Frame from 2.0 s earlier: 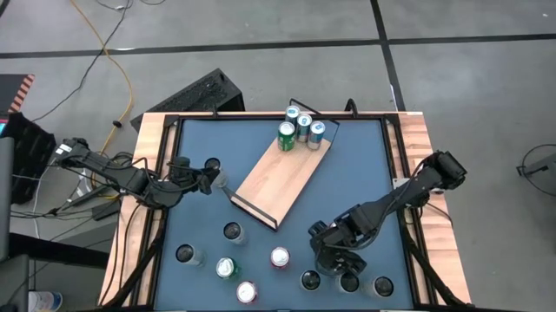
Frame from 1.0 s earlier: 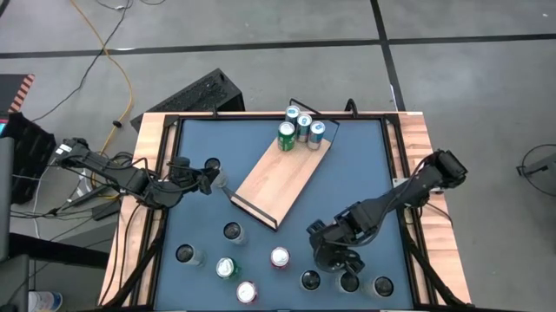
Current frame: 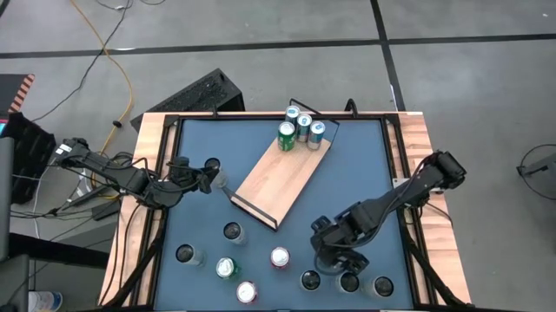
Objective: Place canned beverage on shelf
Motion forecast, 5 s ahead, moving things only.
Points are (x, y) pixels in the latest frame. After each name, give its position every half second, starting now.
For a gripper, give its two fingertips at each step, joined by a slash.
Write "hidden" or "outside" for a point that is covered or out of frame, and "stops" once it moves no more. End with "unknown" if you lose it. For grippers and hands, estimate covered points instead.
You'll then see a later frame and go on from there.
green soda can: hidden hidden hidden hidden hidden hidden hidden (308, 168) (306, 161) (305, 152) (304, 149)
robot's right gripper: (340, 267)/(322, 247) (346, 266)/(330, 245) (340, 261)/(328, 238) (332, 268)/(319, 245) (330, 268)/(318, 245) (329, 265)/(321, 248) (324, 248)/(315, 232) (315, 190)/(307, 175) (315, 168)/(306, 155) (308, 162)/(298, 149) (312, 159)/(302, 147)

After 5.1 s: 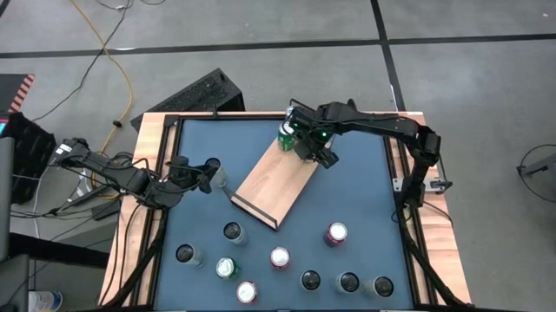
robot's right gripper: (311, 160)/(302, 147) (310, 162)/(298, 147) (305, 153)/(294, 136) (313, 160)/(307, 149) (309, 161)/(309, 160) (309, 157)/(309, 157) (306, 148)/(306, 148) (303, 145)/(303, 145) (310, 142)/(310, 142) (308, 137)/(308, 137) (304, 144)/(304, 144)

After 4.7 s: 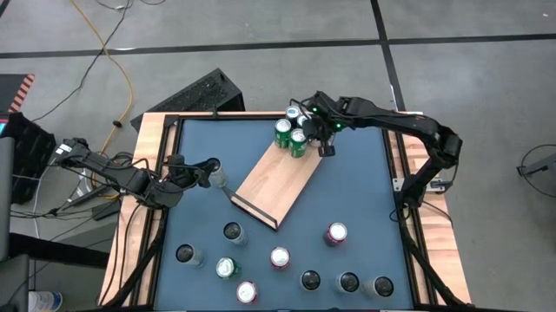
robot's left gripper: (209, 161)/(215, 163) (227, 181)/(229, 186) (235, 206)/(235, 217) (227, 258)/(230, 269) (226, 258)/(230, 270) (221, 254)/(221, 269) (234, 237)/(236, 251) (231, 247)/(235, 272) (230, 254)/(236, 279) (230, 257)/(237, 281) (226, 258)/(232, 282)
robot's right gripper: (309, 136)/(309, 136) (306, 152)/(306, 152) (326, 161)/(324, 152) (332, 170)/(327, 152) (332, 170)/(327, 152) (331, 172)/(326, 155) (328, 174)/(324, 157) (324, 175)/(320, 159) (323, 176)/(319, 159) (320, 175)/(316, 158) (315, 173)/(311, 156)

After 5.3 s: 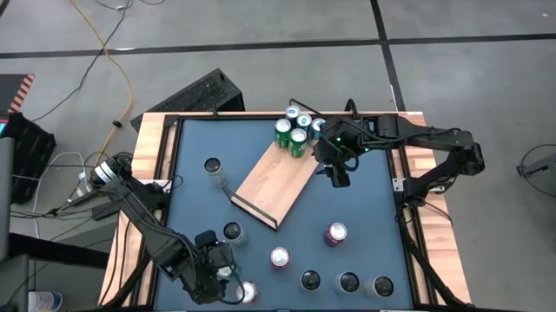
green soda can: (228, 269) (229, 268) (231, 265) (233, 263) (233, 263) (247, 201) (262, 162) (273, 167) (277, 173) (279, 179) (279, 179)
robot's left gripper: (225, 257)/(230, 281) (223, 258)/(226, 281) (231, 254)/(234, 275) (230, 261)/(238, 275) (227, 258)/(239, 271) (237, 174)/(254, 177) (247, 142)/(264, 138) (263, 161)/(282, 161) (269, 168)/(288, 170) (273, 172)/(292, 176) (274, 171)/(292, 176)
robot's right gripper: (315, 173)/(311, 156) (314, 171)/(311, 154) (314, 171)/(311, 154) (318, 171)/(314, 154) (323, 157)/(318, 140) (329, 145)/(327, 128) (330, 146)/(329, 129) (331, 147)/(329, 130) (337, 150)/(334, 134) stops

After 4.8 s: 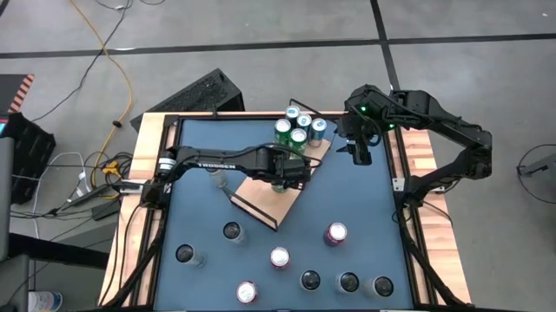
robot's left gripper: (274, 172)/(292, 176) (275, 172)/(293, 177) (275, 170)/(293, 174) (275, 173)/(294, 177) (275, 169)/(294, 173) (272, 168)/(291, 172) (268, 166)/(287, 170) (274, 167)/(292, 173) (277, 164)/(295, 170) (276, 158)/(294, 164) (266, 179)/(277, 192)
robot's right gripper: (336, 150)/(333, 133) (333, 148)/(331, 131) (333, 148)/(331, 131) (333, 148)/(331, 131) (333, 149)/(331, 132) (331, 147)/(329, 131) (332, 147)/(329, 131) (332, 147)/(329, 131) (332, 147)/(329, 131) (327, 149)/(326, 133) (321, 151)/(320, 134)

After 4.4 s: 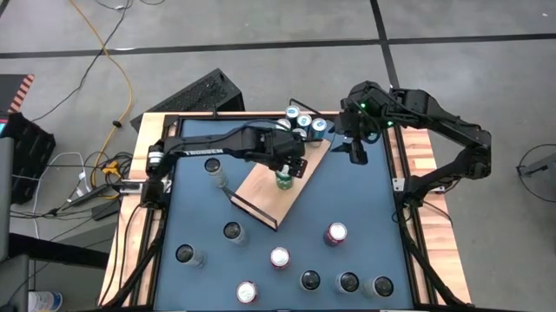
green soda can: (284, 176) (284, 176) (284, 176) (284, 176) (284, 176) (284, 176) (284, 176) (290, 171) (306, 168) (320, 162) (316, 163)
robot's left gripper: (277, 160)/(295, 166) (268, 170)/(281, 181) (248, 191)/(260, 209) (196, 171)/(206, 192) (204, 186)/(205, 200) (206, 189)/(206, 202) (206, 189)/(206, 203) (206, 190)/(206, 205) (207, 180)/(210, 193) (215, 175)/(221, 183) (218, 171)/(226, 176)
robot's right gripper: (330, 150)/(328, 133) (324, 149)/(324, 133) (295, 164)/(294, 148) (273, 170)/(276, 154) (278, 174)/(285, 155) (278, 176)/(286, 158) (280, 178)/(287, 164) (283, 176)/(286, 162) (309, 180)/(302, 166) (326, 164)/(318, 151) (320, 167)/(311, 155)

